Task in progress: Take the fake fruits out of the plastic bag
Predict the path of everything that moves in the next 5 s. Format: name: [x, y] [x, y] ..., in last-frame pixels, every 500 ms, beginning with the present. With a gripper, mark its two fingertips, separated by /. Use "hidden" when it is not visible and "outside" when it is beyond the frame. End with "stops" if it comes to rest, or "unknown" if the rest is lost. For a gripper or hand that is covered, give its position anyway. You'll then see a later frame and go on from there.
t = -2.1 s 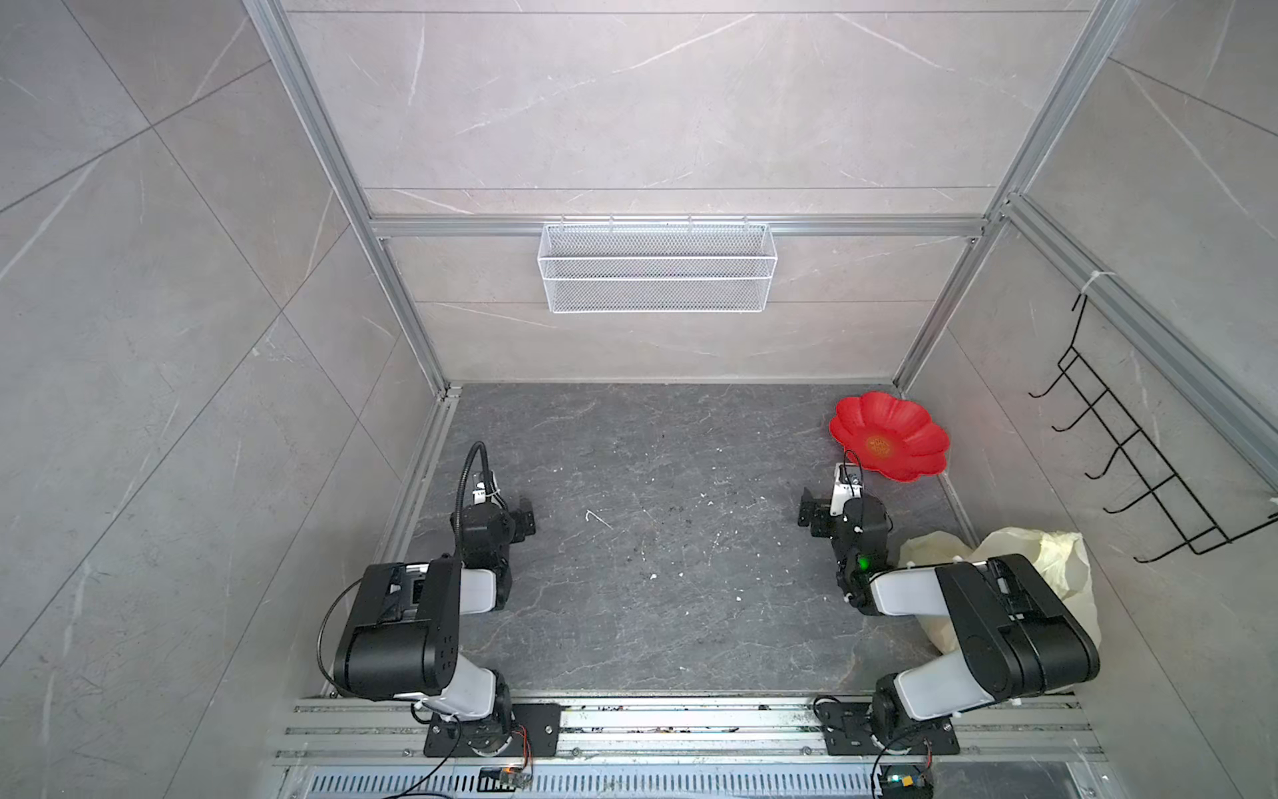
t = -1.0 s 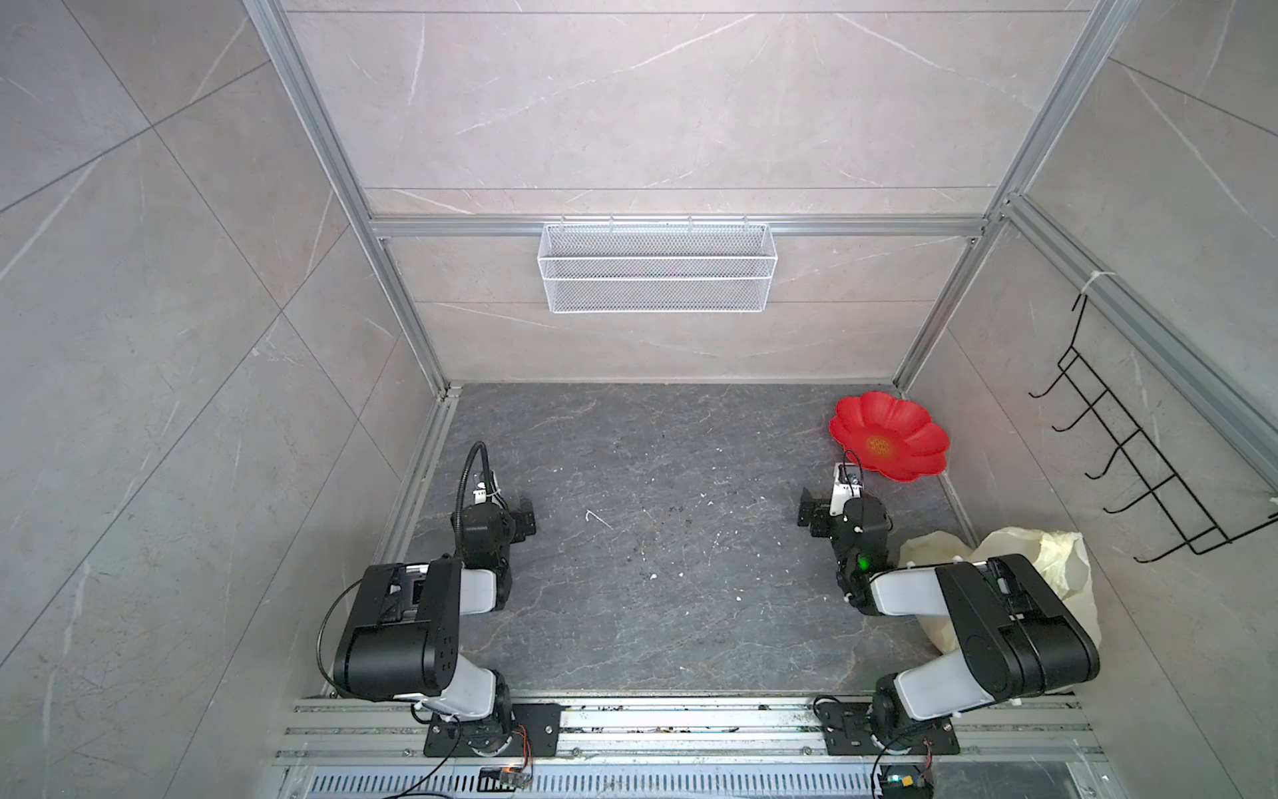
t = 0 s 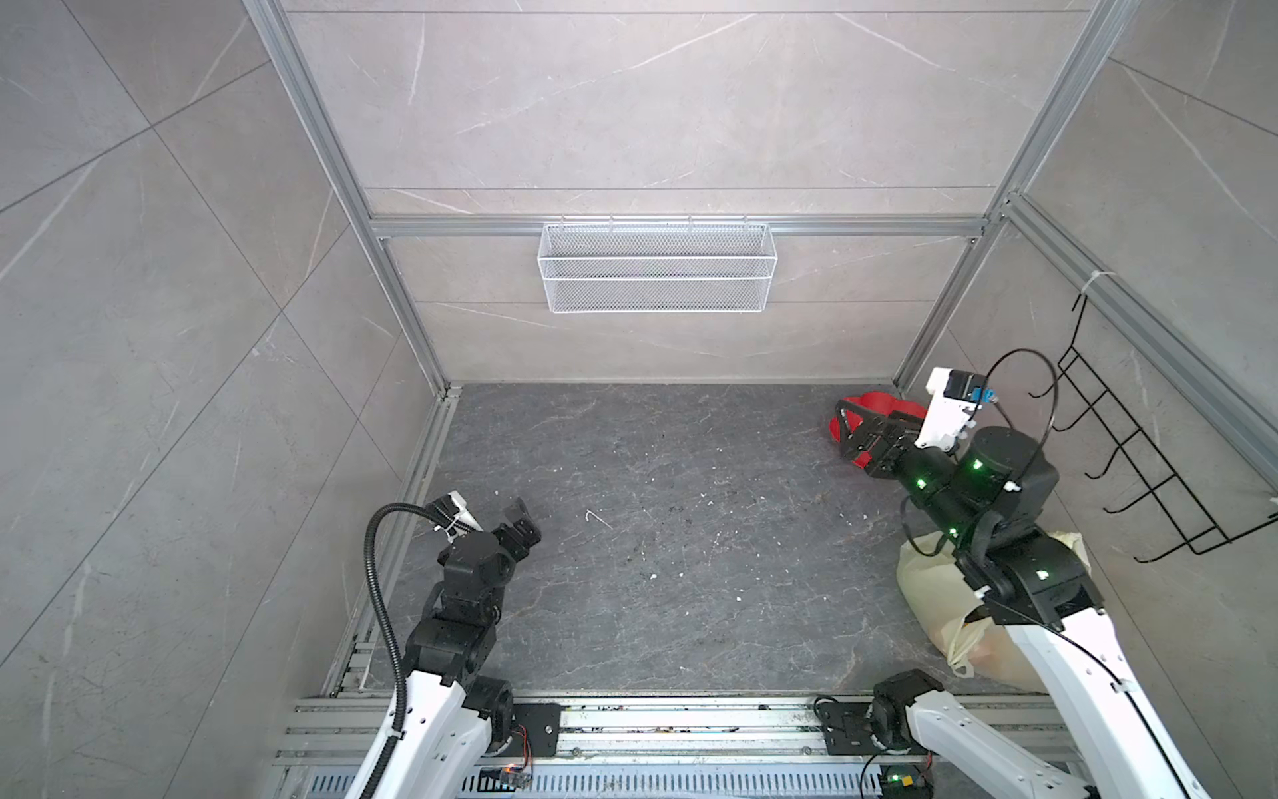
pale yellow plastic bag: [1002, 607] [1002, 607] [1002, 607] [1001, 608] [995, 606] [863, 565] [680, 511] [634, 502] [632, 497] [659, 475] [697, 437]
left gripper: [479, 509]/[521, 501] [517, 530]/[543, 528] [519, 531]/[545, 529] [519, 531]/[547, 529] [519, 531]/[547, 529] [507, 532]/[537, 528] [494, 534]/[525, 528] [513, 535]/[540, 534] [571, 532]/[590, 541] [655, 512]/[672, 522] [699, 481]/[718, 482]
right gripper: [837, 403]/[899, 413] [940, 459]/[979, 446] [973, 511]/[1010, 505] [966, 534]/[1001, 541] [968, 533]/[982, 533] [841, 482]/[852, 482] [662, 428]/[673, 429] [619, 455]/[630, 451] [664, 491]/[669, 461] [715, 500]/[717, 469] [743, 482]/[746, 453]

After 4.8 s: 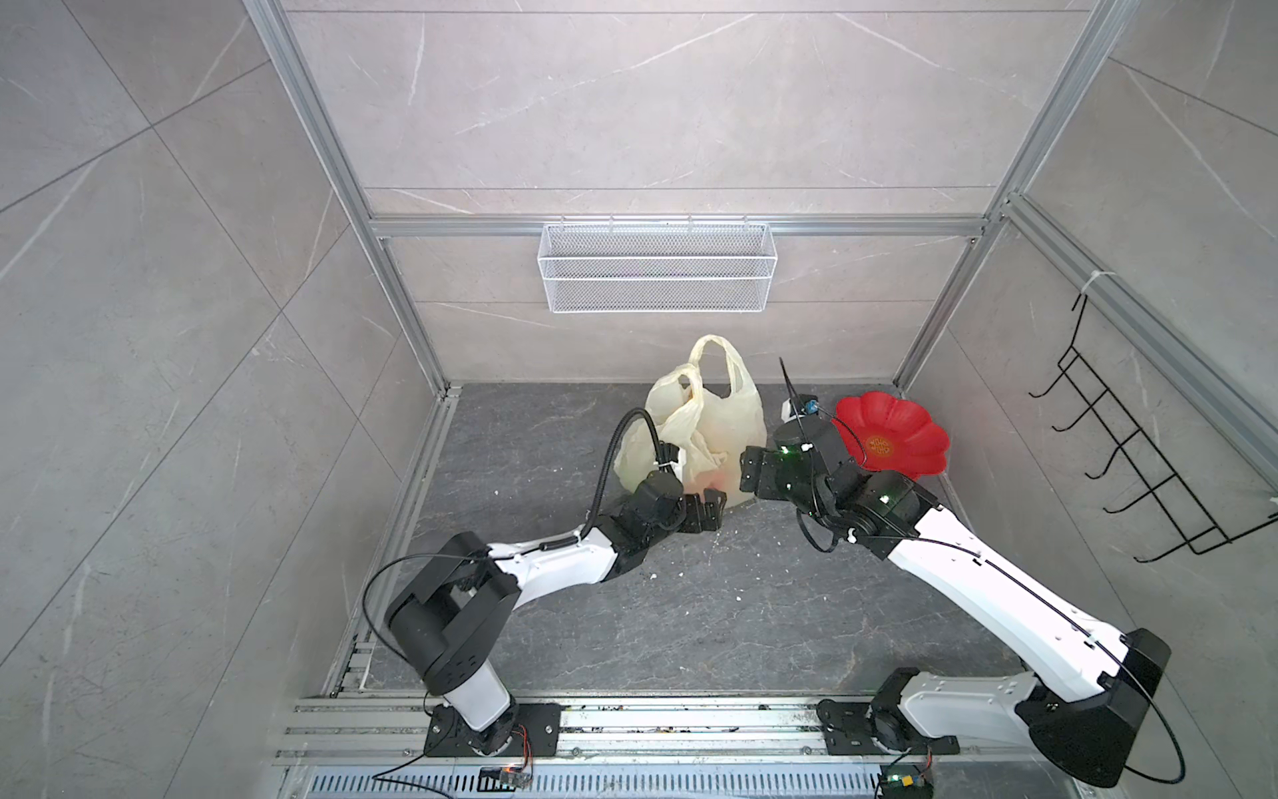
pale yellow plastic bag: [695, 435] [700, 441] [694, 444] [689, 448] [686, 451] [688, 458] [684, 467] [686, 472] [694, 481] stops
left gripper: [703, 493]/[721, 495] [692, 456]/[712, 457] [652, 449]/[664, 453] [635, 450]/[643, 456] [637, 458]/[644, 464] [632, 471]/[642, 477] [624, 474]/[633, 480] [605, 479]/[613, 485] [600, 500]/[606, 506] [573, 503]/[590, 519] [612, 465]/[631, 496]
right gripper: [743, 481]/[745, 451] [745, 483]/[748, 455] [732, 490]/[736, 462] [708, 475]/[714, 447] [678, 450]/[690, 428] [681, 437]/[692, 425] [708, 439]/[716, 431] [747, 469]/[751, 461] [769, 494]/[773, 486] [770, 489]/[774, 481] [758, 490]/[762, 482]

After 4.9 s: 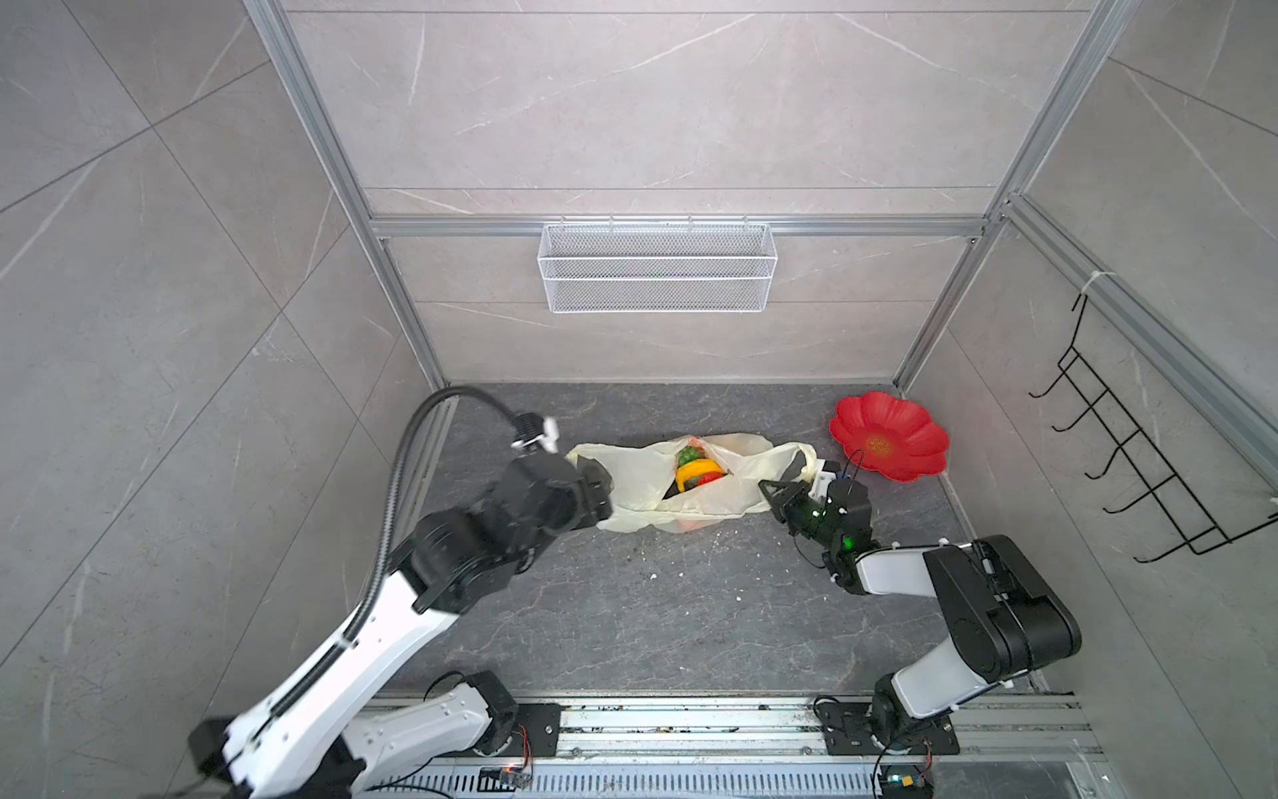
pale yellow plastic bag: [693, 483] [685, 479] [686, 481] [667, 478] [651, 475] [660, 477] [671, 482] [671, 485] [660, 485] [618, 474] [613, 485]
yellow fake banana: [699, 469] hidden [699, 471] [672, 468] [648, 465] [651, 465] [656, 467] [654, 470] [642, 473] [628, 458] [612, 472]
red fake apple: [709, 481] hidden hidden hidden [655, 478] [658, 481] [664, 483] [667, 482] [662, 475] [646, 465] [633, 474]
green fake grapes: [691, 457] hidden hidden hidden [607, 471] [621, 467] [634, 464] [635, 465] hidden [593, 469] [584, 481]
left gripper: [591, 463]/[611, 497] [747, 473]/[763, 483] [689, 477]/[709, 472] [620, 468]/[632, 467] [578, 463]/[582, 469] [602, 477]/[606, 483] [626, 492]/[632, 498] [634, 499]/[640, 505] [619, 500]/[625, 506] [549, 485]/[555, 491] [552, 493]/[558, 499]
right gripper: [759, 489]/[763, 481] [753, 493]/[757, 485] [748, 490]/[752, 484] [737, 478]/[741, 472] [724, 465]/[728, 459] [712, 473]/[716, 466] [696, 496]/[702, 485] [674, 503]/[682, 489] [673, 508]/[679, 499] [673, 481]/[679, 474] [668, 497]/[673, 490]

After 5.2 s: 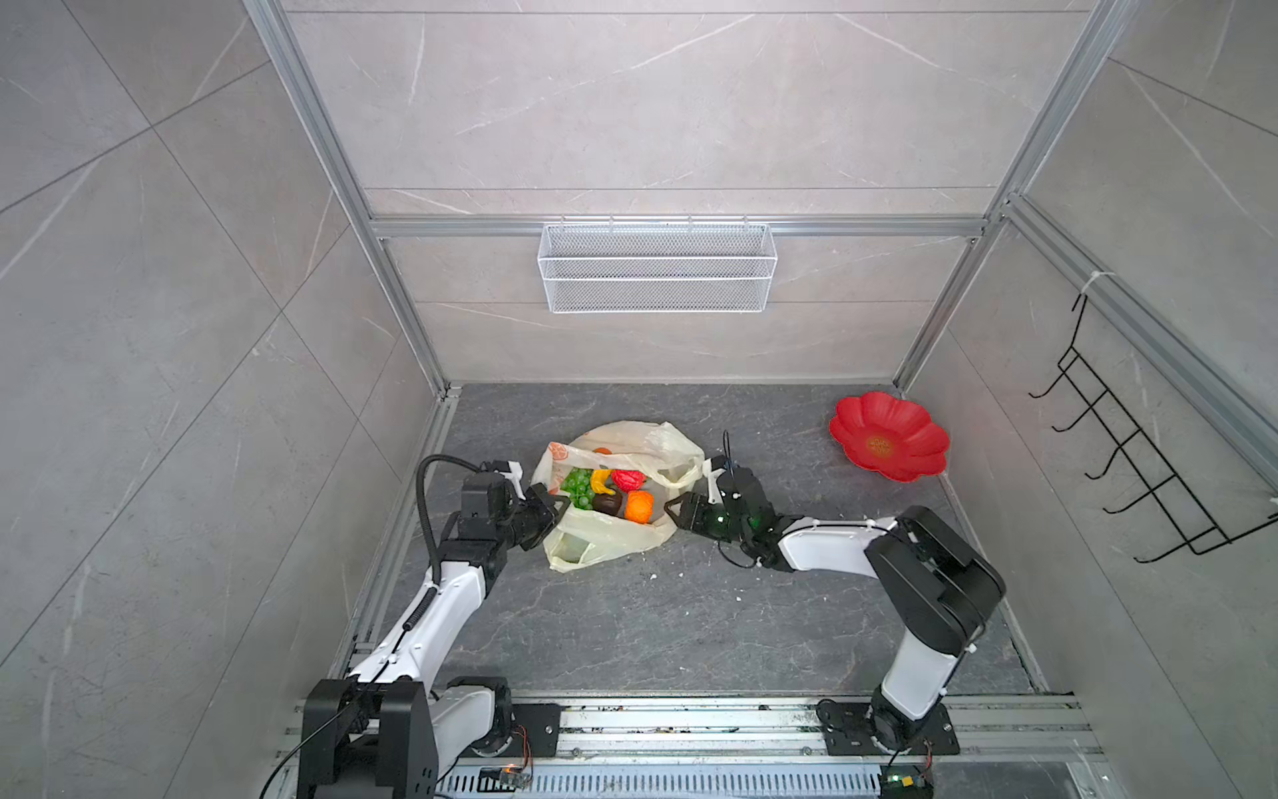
red flower-shaped bowl: [889, 435] [889, 435] [889, 435] [889, 435] [889, 435] [889, 435] [887, 435] [883, 434] [868, 443] [819, 474] [764, 521]
left gripper: [561, 499]/[567, 505] [561, 517]/[567, 523] [562, 520]/[568, 526] [577, 515]/[583, 521] stops
right gripper: [665, 509]/[669, 501] [653, 506]/[657, 493] [637, 453]/[643, 440] [639, 429]/[643, 415] [755, 421]/[765, 401] [861, 459]/[877, 441] [882, 469]/[893, 456] [886, 468]/[894, 458] [883, 477]/[889, 469] [855, 508]/[861, 500] [819, 553]/[825, 545]

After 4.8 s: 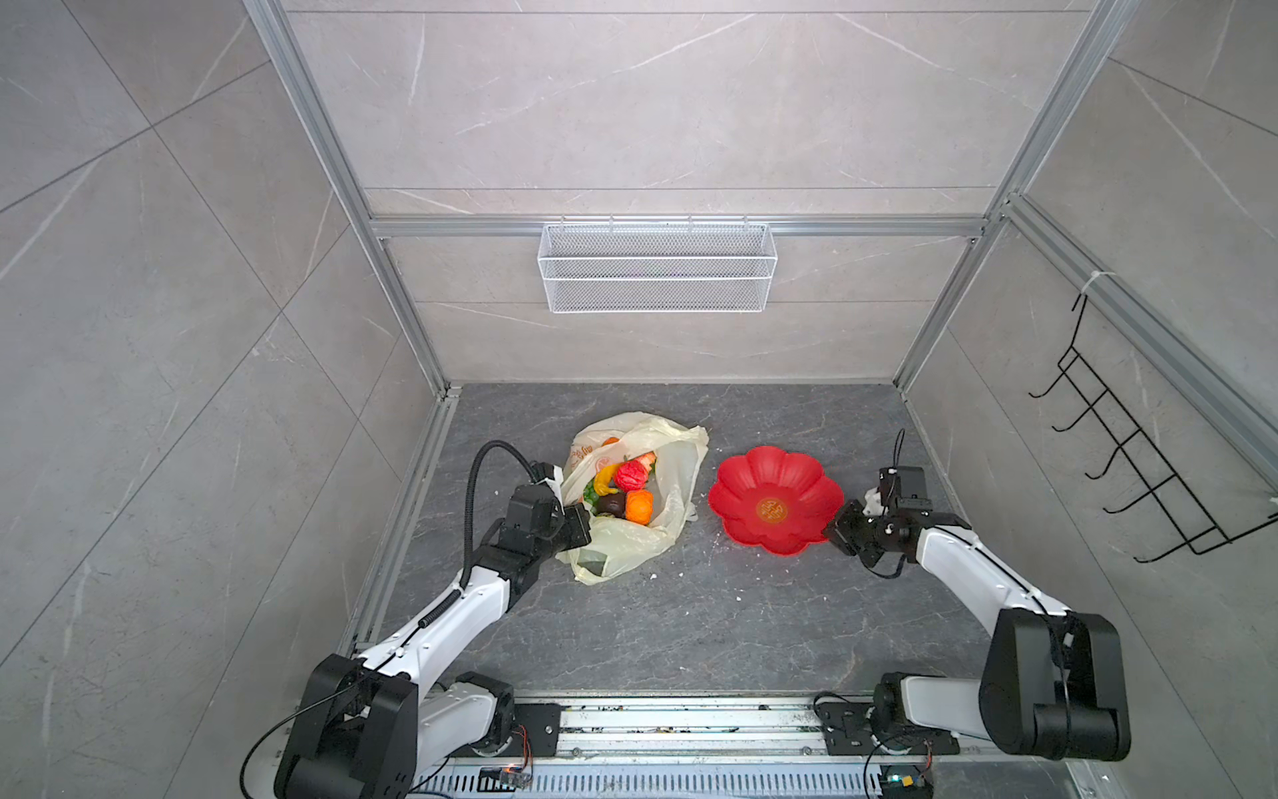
pale yellow plastic bag: [633, 493] [631, 491] [630, 493] [629, 493] [629, 493] [629, 493] [628, 496] [621, 511] [617, 523] stops
red flower-shaped bowl: [775, 499] [747, 553] [746, 564] stops
yellow fake banana: [609, 477] [609, 477] [609, 477] [609, 477] [609, 477] [609, 477] [610, 478] [613, 481] [614, 490] [611, 503] [608, 509]
dark purple fake fruit: [609, 503] [609, 503] [609, 503] [609, 503] [609, 503] [609, 503] [611, 506] [622, 517] stops
left gripper: [583, 511]/[589, 517] [579, 511]/[585, 517] [579, 513]/[585, 519] [578, 515]/[584, 521] [583, 501]/[596, 505] [602, 480]/[623, 483] [603, 475]/[618, 479] [584, 471]/[594, 477] [573, 476]/[579, 482] [557, 483]/[563, 489] [548, 490]/[554, 496]
right gripper: [827, 533]/[833, 525] [807, 581]/[813, 573] [803, 575]/[813, 560] [794, 538]/[808, 517] [744, 511]/[759, 489] [715, 506]/[727, 484] [705, 511]/[717, 489] [656, 521]/[667, 495] [620, 522]/[628, 494] [587, 505]/[588, 479] [568, 497]/[566, 472]

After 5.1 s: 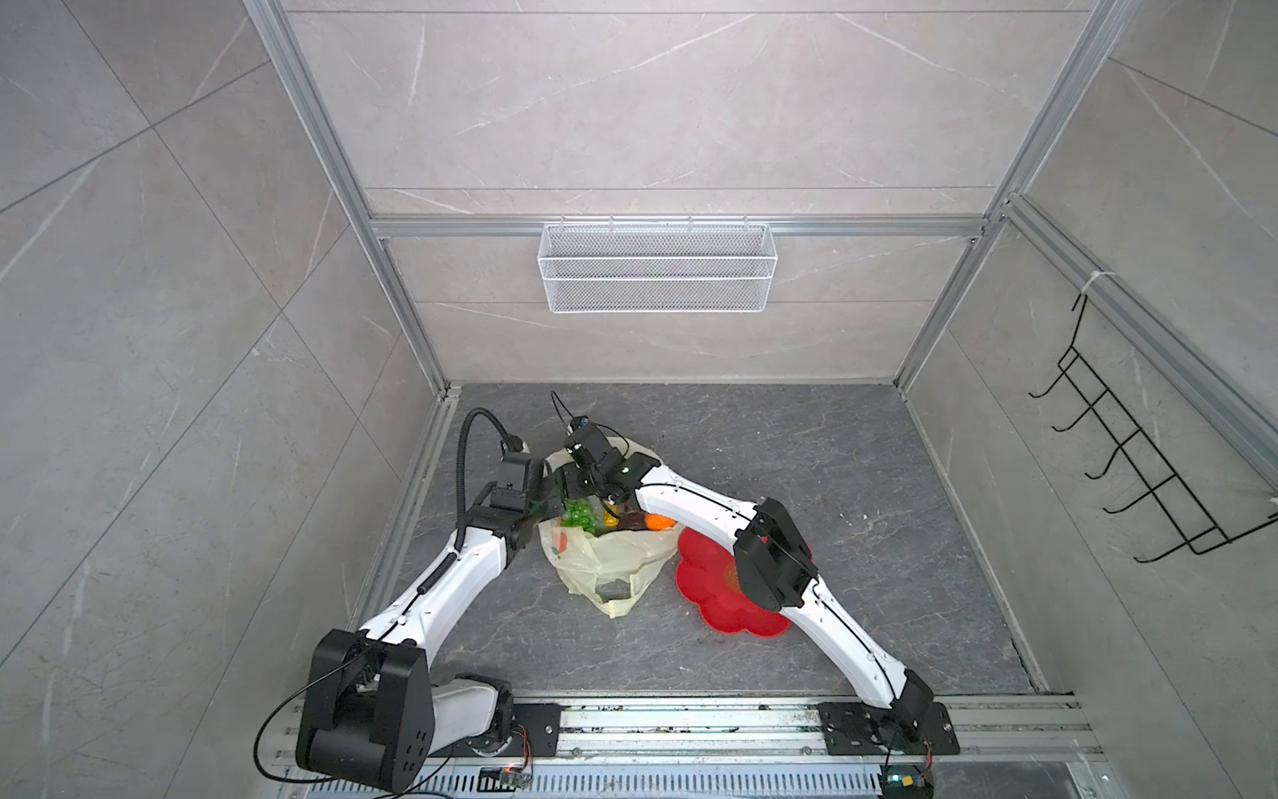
beige fake fruit: hidden hidden hidden [591, 490] [635, 492] [691, 495] hidden hidden hidden hidden [725, 547]
right gripper: [565, 495]/[563, 471] [559, 499]/[562, 475] [562, 504]/[568, 482] [582, 507]/[595, 487] [625, 508]/[643, 492] [684, 516]/[704, 500] [698, 539]/[721, 522] [705, 549]/[729, 531] [707, 557]/[735, 539] [707, 557]/[737, 537] [684, 524]/[712, 506]

